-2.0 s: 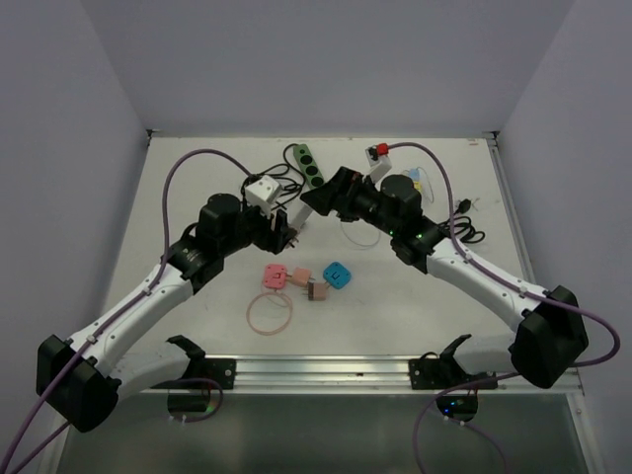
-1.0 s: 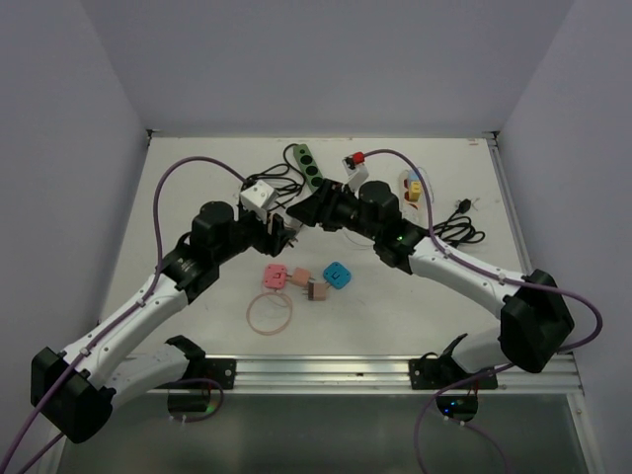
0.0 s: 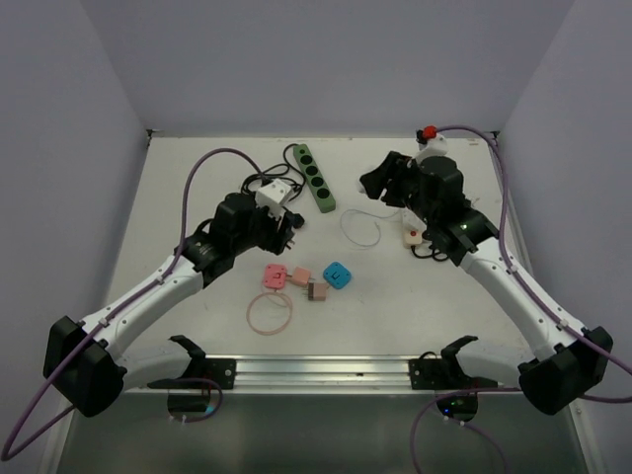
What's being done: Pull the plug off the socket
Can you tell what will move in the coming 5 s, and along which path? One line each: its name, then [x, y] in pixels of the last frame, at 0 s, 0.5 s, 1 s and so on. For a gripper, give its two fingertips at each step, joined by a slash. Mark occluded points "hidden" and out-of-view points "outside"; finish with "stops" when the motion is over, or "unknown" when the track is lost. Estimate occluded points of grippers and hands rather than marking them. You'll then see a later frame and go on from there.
peach cube socket adapter: [280, 235] hidden hidden hidden hidden [212, 211] [201, 212] stops
white square charger: [368, 186] [368, 255] [357, 281] [317, 280] [311, 278] stops
white rounded charger: [412, 210] hidden [412, 210] [412, 210] [412, 210] [412, 210] hidden hidden hidden hidden [385, 235]
blue square adapter: [337, 275] [336, 274] [328, 274] [296, 265] stops
pink square adapter: [275, 276] [275, 276] [275, 276] [255, 276] stops
salmon charger with pink cable: [300, 277] [300, 277] [300, 277] [278, 279] stops
brown and pink charger: [317, 291] [317, 291] [314, 293] [303, 298] stops
beige power strip with red sockets: [411, 208] [411, 208] [411, 208] [411, 208] [411, 208] [411, 208] [411, 208] [411, 208] [411, 208] [407, 211] [383, 232]
yellow plug: hidden [415, 191] [415, 191] [415, 191] [415, 191] [415, 191] [415, 191] [415, 191] [415, 191] [412, 193] [388, 213]
light blue charger with thin cable: hidden [415, 176] [415, 176] [415, 176] [415, 176] [415, 176] [415, 176] [415, 176] [415, 176] [411, 178] [385, 198]
robot's left gripper: [272, 220]/[291, 233] [232, 217]/[256, 222] [230, 218]/[254, 223] [227, 218]/[251, 222] [223, 216]/[245, 218] [201, 206]/[221, 203] [187, 210]/[216, 202] [201, 200]/[233, 192] [247, 242]/[277, 246] [255, 252]/[284, 256] [269, 257]/[298, 261]
robot's right gripper: [363, 178]/[382, 181] [357, 254]/[376, 253] [345, 281]/[363, 276] [306, 280]/[323, 274] [296, 262]/[323, 252] [329, 259]/[359, 249] [366, 246]/[400, 244] [405, 234]/[432, 243] [400, 234]/[422, 241] [401, 237]/[417, 241] [379, 266]/[394, 267]

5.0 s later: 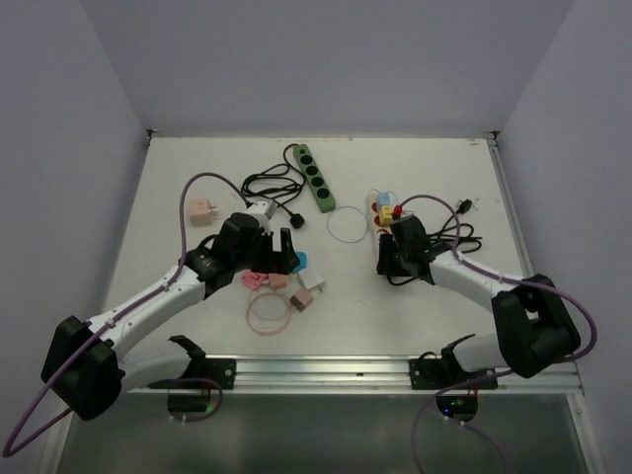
white rounded charger: [385, 235] [383, 252] [383, 252] [383, 252] hidden [396, 253] [396, 253] [396, 253] hidden hidden hidden
beige power strip with red sockets: [381, 233] [379, 248] [379, 248] [379, 248] [380, 248] [381, 248] stops
yellow plug: [386, 214] [381, 227] [381, 227] [381, 227] [382, 227] [383, 228] stops
light blue charger with thin cable: [383, 199] [377, 212] [377, 212] [377, 212] [378, 212] [380, 213] stops
robot's left gripper: [270, 258]/[298, 261] [280, 262]/[309, 266] [280, 264]/[309, 268] [281, 266]/[310, 270] [282, 266]/[311, 271] [304, 269]/[333, 274] [346, 260]/[372, 261] [358, 255]/[373, 253] [363, 253]/[376, 251] [369, 252]/[380, 251] [372, 251]/[382, 251]
robot's right gripper: [378, 269]/[393, 270] [372, 290]/[399, 290] [374, 264]/[397, 264] [369, 263]/[389, 261] [380, 258]/[389, 258] [392, 255]/[399, 256] [388, 259]/[393, 260] stops

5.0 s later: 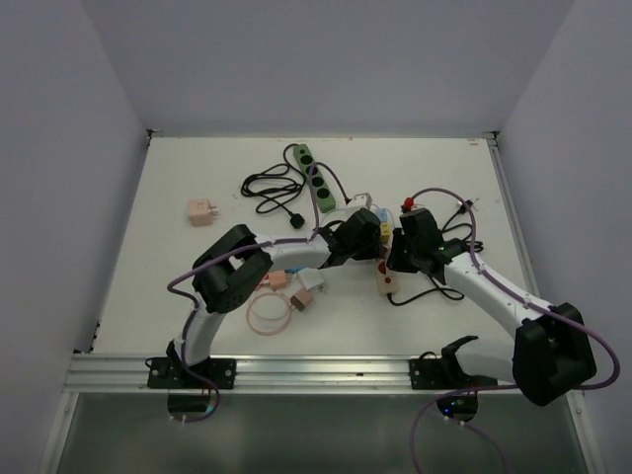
white rounded charger: hidden hidden hidden [391, 232] [342, 243] [285, 275] [289, 291] stops
yellow plug: [385, 232] [392, 231] [398, 231] hidden hidden [398, 231] [398, 231] [397, 231] [397, 231] [393, 230] [387, 231]
light blue charger with thin cable: [382, 216] [388, 215] [398, 217] [398, 217] hidden [398, 217] [398, 217] [397, 217] [397, 216] [390, 216] [384, 216]
robot's left gripper: [372, 251]/[382, 251] [378, 250]/[387, 249] [383, 252]/[389, 252] [352, 257]/[373, 257] [276, 232]/[306, 226] [234, 243]/[266, 235] [239, 248]/[272, 242] [253, 250]/[285, 246] [282, 251]/[313, 250] [336, 256]/[363, 251] [360, 259]/[381, 250]
robot's right gripper: [388, 263]/[393, 263] [393, 261]/[398, 261] [394, 242]/[399, 243] [396, 232]/[401, 233] [337, 251]/[340, 250] [287, 275]/[293, 274] [324, 255]/[349, 251] [379, 283]/[407, 284] [387, 281]/[403, 282] [383, 273]/[399, 274] [380, 276]/[396, 277]

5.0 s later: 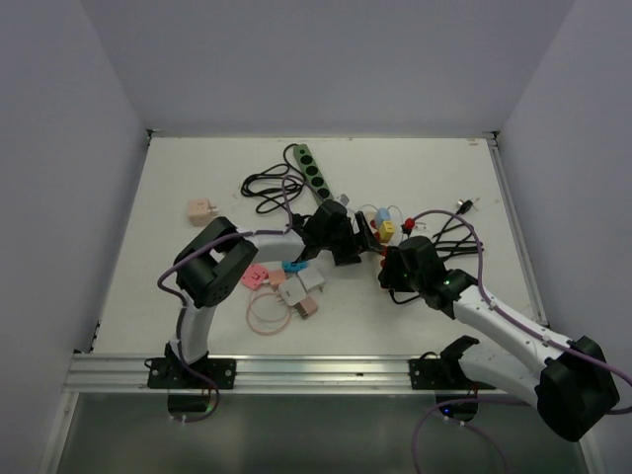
beige power strip with red sockets: [383, 252] [381, 252] [379, 252] [375, 250] [371, 247] [369, 245] [370, 242] [371, 238] [371, 240] [369, 249] [374, 255]
yellow plug: [387, 231] [387, 232] [387, 231] [383, 226] [378, 224] [381, 224] [381, 221] [382, 217] [370, 218] [349, 230] [353, 242]
light blue charger with thin cable: [383, 216] [384, 218] [386, 216] [383, 209] [380, 205] [388, 205] [387, 202] [387, 198] [371, 201] [340, 218] [344, 229]
robot's left gripper: [361, 259]/[382, 249] [376, 253]/[381, 250] [373, 259]/[379, 255] [371, 242]/[374, 240] [366, 244]/[368, 241] [365, 241]/[367, 237] [365, 238]/[367, 235] [368, 236]/[370, 233] [366, 235]/[369, 231] [350, 234]/[358, 233] [328, 233]/[350, 231]
robot's right gripper: [380, 276]/[396, 277] [379, 278]/[395, 279] [368, 270]/[396, 272] [364, 259]/[390, 261] [360, 255]/[379, 256] [359, 257]/[374, 258] [363, 258]/[378, 261] [355, 254]/[367, 256] [360, 256]/[369, 257] [375, 252]/[382, 251] [378, 261]/[387, 260]

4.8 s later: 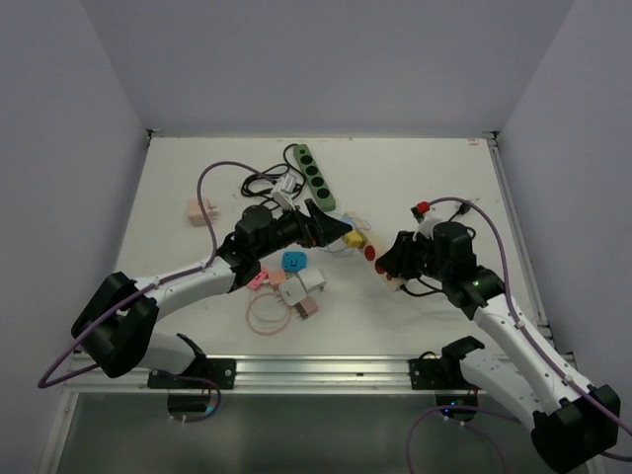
beige power strip with red sockets: [373, 253] [375, 260] [373, 267] [372, 270] [374, 271] [371, 275] [374, 273] [376, 269] [374, 265] [369, 263] [395, 266]
yellow plug: [353, 238] [354, 249] [352, 258] [352, 260] [353, 258] [358, 260] [360, 256] [362, 254] [360, 251] [356, 249] [382, 250]
light blue charger with thin cable: [344, 225] [346, 236] [344, 246] [345, 246] [348, 244] [355, 244] [359, 240] [361, 236] [357, 233] [352, 232] [384, 233]
robot's left gripper: [332, 226]/[350, 226] [327, 252]/[349, 247] [334, 261]/[353, 251] [342, 267]/[353, 257] [349, 261]/[355, 256] [353, 261]/[359, 257] [357, 257]/[363, 255] [358, 252]/[364, 250] [353, 252]/[359, 251] [347, 250]/[354, 249] [335, 246]/[340, 244]
robot's right gripper: [378, 260]/[386, 259] [379, 269]/[388, 267] [376, 277]/[385, 275] [373, 280]/[382, 278] [374, 284]/[383, 282] [365, 284]/[382, 282] [363, 278]/[375, 277] [367, 271]/[377, 270] [365, 270]/[375, 269] [361, 268]/[371, 267] [372, 266]/[382, 266]

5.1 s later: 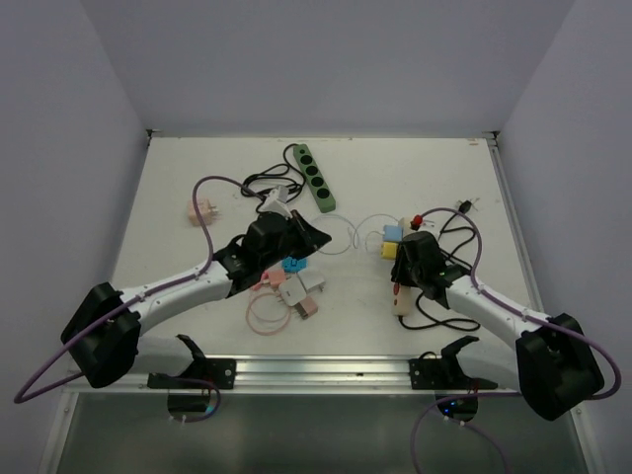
beige power strip with red sockets: [403, 267] [399, 267] [386, 267] [383, 267] [380, 267] [375, 262] [366, 255] [355, 237] [369, 222] [405, 209] [433, 199]
yellow plug: [390, 250] [384, 251] [371, 254] [368, 255] [364, 256] [358, 252] [348, 245] [337, 229] [354, 213] [382, 201] hidden
light blue charger with thin cable: [393, 233] [384, 234] [368, 236] [365, 238] [361, 237] [354, 233] [343, 226] [332, 210] [314, 202] [301, 211] [300, 237]
robot's left gripper: [330, 237]/[330, 237] [326, 246]/[348, 240] [337, 249]/[359, 244] [349, 238]/[366, 233] [360, 239]/[366, 237] [348, 234]/[354, 232] [339, 231]/[345, 229] [330, 214]/[337, 211] [316, 205]/[323, 201] [292, 200]/[298, 196] [300, 236]/[307, 233]
robot's right gripper: [391, 271]/[402, 272] [389, 272]/[399, 272] [373, 273]/[383, 271] [371, 273]/[380, 271] [371, 274]/[380, 272] [364, 268]/[374, 266] [358, 265]/[370, 263] [347, 244]/[360, 243] [337, 229]/[353, 227] [405, 211]/[405, 211] [411, 211]/[417, 213]

